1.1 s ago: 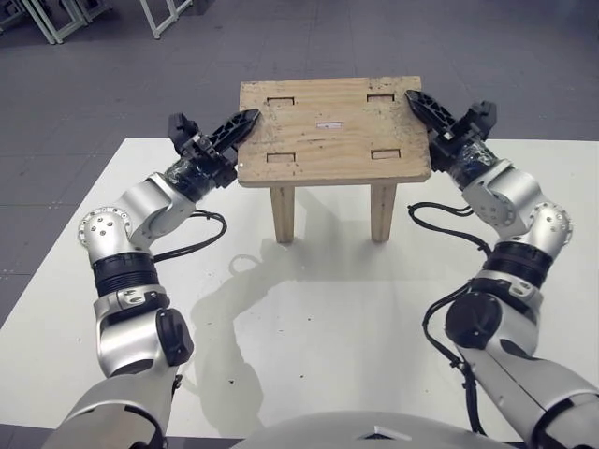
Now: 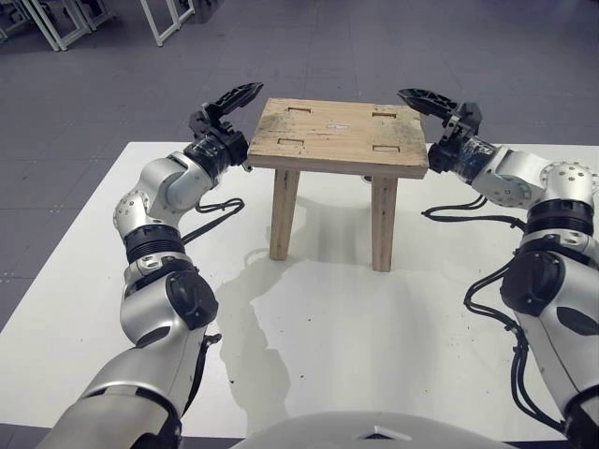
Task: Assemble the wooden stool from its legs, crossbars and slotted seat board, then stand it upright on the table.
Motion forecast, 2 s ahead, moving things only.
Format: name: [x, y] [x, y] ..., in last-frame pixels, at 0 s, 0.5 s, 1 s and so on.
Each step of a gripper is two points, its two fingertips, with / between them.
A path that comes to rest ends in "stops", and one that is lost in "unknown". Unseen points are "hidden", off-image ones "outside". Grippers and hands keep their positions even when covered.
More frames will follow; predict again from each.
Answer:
wooden stool: [337, 161] [341, 164] [346, 168] [350, 171] [350, 176]
left gripper: [263, 84]/[273, 145] [267, 56]/[253, 97] [271, 28]/[232, 48] [275, 0]/[212, 0] [231, 197]/[187, 198]
right gripper: [398, 92]/[387, 152] [400, 78]/[409, 119] [403, 64]/[430, 87] [405, 50]/[451, 54] [441, 209]/[497, 209]

